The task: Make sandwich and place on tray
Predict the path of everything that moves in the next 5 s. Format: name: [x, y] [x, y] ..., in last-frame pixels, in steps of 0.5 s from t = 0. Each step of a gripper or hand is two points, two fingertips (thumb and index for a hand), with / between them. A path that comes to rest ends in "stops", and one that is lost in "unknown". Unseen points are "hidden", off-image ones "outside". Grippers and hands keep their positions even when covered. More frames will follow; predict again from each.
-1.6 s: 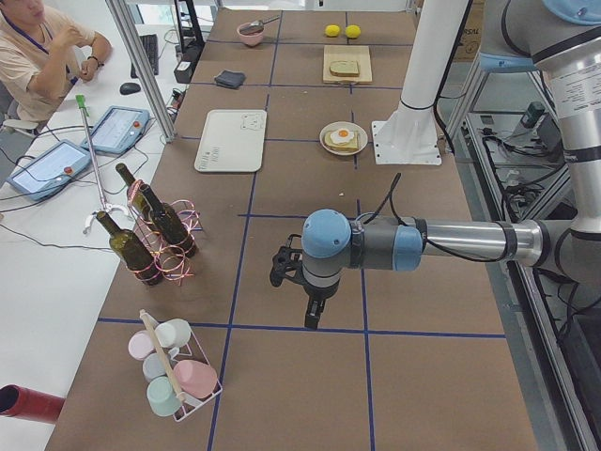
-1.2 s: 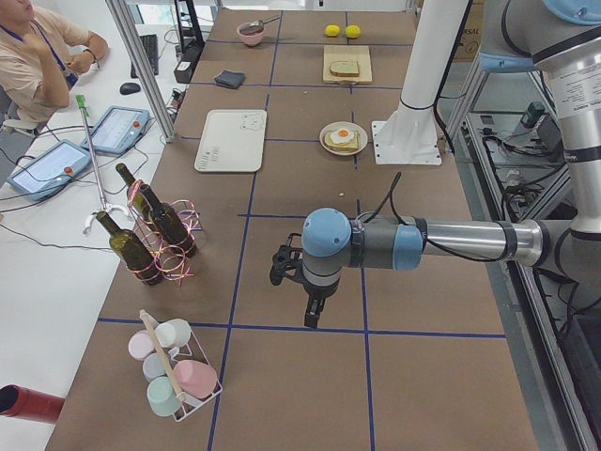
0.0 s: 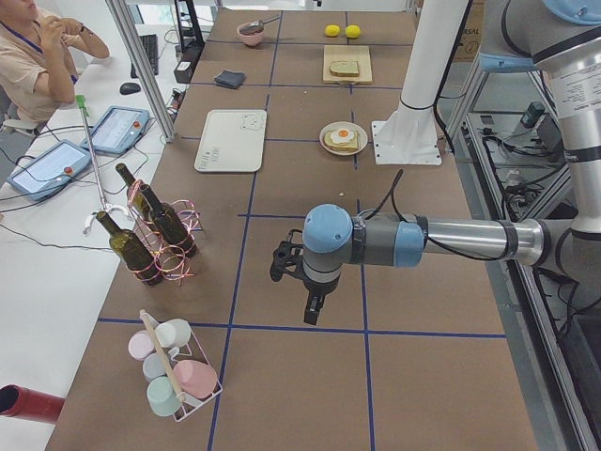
hand on the left: [54, 22]/[62, 23] [45, 21]/[52, 19] [36, 21]/[42, 15] [29, 21]/[35, 12] [36, 21]/[41, 15] [43, 21]/[49, 18] [49, 21]/[56, 20] [55, 21]/[63, 22] [52, 20]/[60, 20] stops
robot's right gripper: [320, 10]/[316, 4] [326, 22]/[322, 18] [334, 37]/[331, 34] [337, 56]/[336, 52] [340, 61]/[338, 58] [342, 65]/[340, 62] [342, 66]/[341, 63] [343, 66]/[341, 64] [342, 65]/[342, 65] [344, 62]/[344, 62] [343, 60]/[343, 60]

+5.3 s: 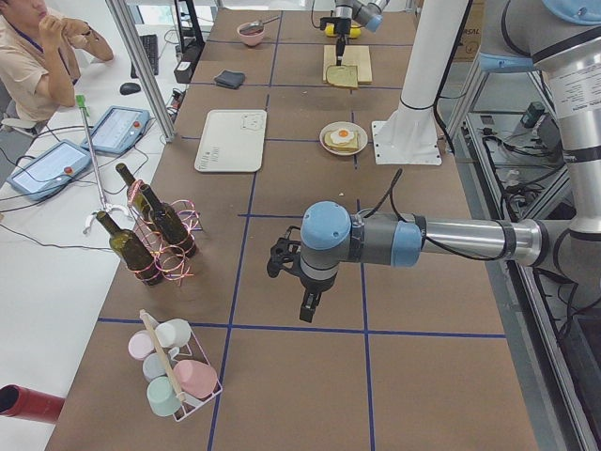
plain bread slice: [342, 76] [343, 100] [344, 123] [344, 132] stops
hand on the left: [51, 19]/[58, 19] [50, 19]/[58, 19] [50, 19]/[57, 19] [51, 19]/[59, 19] [53, 19]/[61, 19] [55, 20]/[63, 21] [58, 21]/[66, 22] [61, 21]/[69, 22] stops
hand on the right: [61, 25]/[56, 20] [61, 25]/[56, 20] [61, 25]/[56, 20] [62, 25]/[57, 20] [62, 25]/[58, 20] [64, 25]/[60, 19] [66, 23]/[64, 17] [69, 23]/[67, 16] stops
robot's left gripper: [308, 315]/[319, 283] [308, 315]/[319, 283] [308, 316]/[319, 284] [309, 317]/[320, 285] [309, 317]/[320, 285] [296, 303]/[310, 273] [251, 266]/[276, 244] [258, 229]/[280, 206] [300, 180]/[314, 156] [331, 166]/[334, 143] [337, 160]/[337, 141]
robot's right gripper: [339, 68]/[339, 69] [335, 92]/[335, 92] [342, 116]/[342, 116] [342, 122]/[342, 122] [337, 121]/[336, 120] [322, 104]/[323, 100] [305, 78]/[304, 70] [303, 39]/[299, 31] [311, 11]/[306, 3] [320, 5]/outside [321, 5]/outside

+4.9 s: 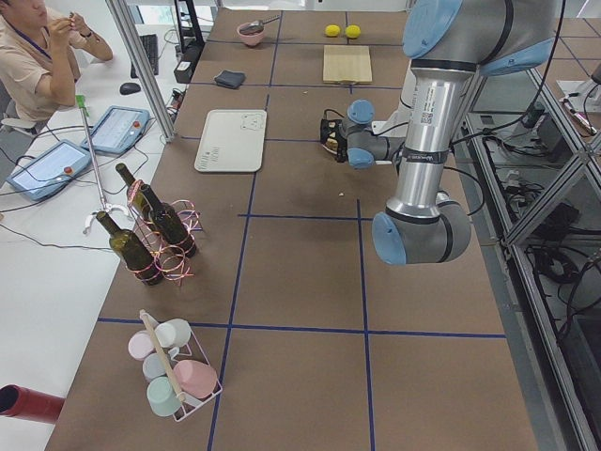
plain bread slice: [343, 134] [343, 134] [343, 134] [343, 133] [314, 128] [281, 122] [247, 116] [236, 125] [227, 136] stops
round white plate: [344, 139] [344, 139] [343, 138] [343, 136] [315, 131] [281, 125] [248, 120] [238, 129] [229, 139] stops
bread slice with fried egg: [343, 139] [343, 139] [343, 138] [343, 137] [314, 132] [281, 126] [247, 121] [236, 130] [227, 140] stops
hand on the left: [63, 21]/[71, 19] [63, 21]/[71, 20] [59, 21]/[66, 19] [54, 21]/[60, 19] [58, 20]/[65, 19] [64, 19]/[73, 19] [70, 19]/[80, 20] [73, 22]/[82, 22] [75, 25]/[84, 25] [72, 25]/[81, 26] [69, 24]/[78, 26]
robot's left gripper: [337, 159]/[337, 140] [338, 161]/[338, 148] [341, 160]/[341, 153] [343, 155]/[344, 153] [341, 147]/[341, 146] [304, 139]/[304, 138] [249, 136]/[249, 135] [224, 147]/[224, 147] [218, 150]/[222, 139] [222, 153]/[232, 135] [239, 174]/[253, 156]

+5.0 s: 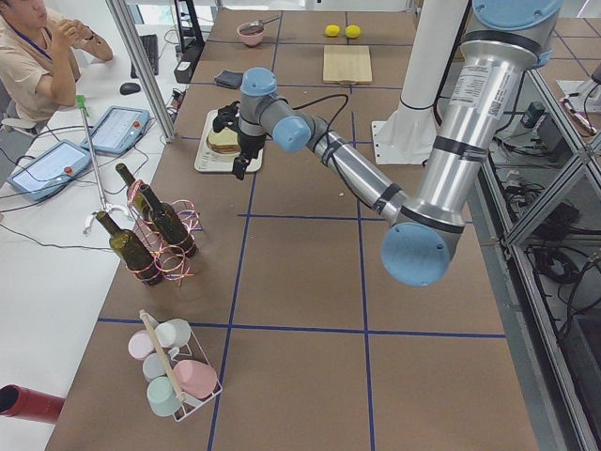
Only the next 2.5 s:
robot's left gripper: [240, 179]/[254, 160] [253, 266]/[269, 241] [289, 330]/[300, 298] [298, 341]/[307, 307] stops

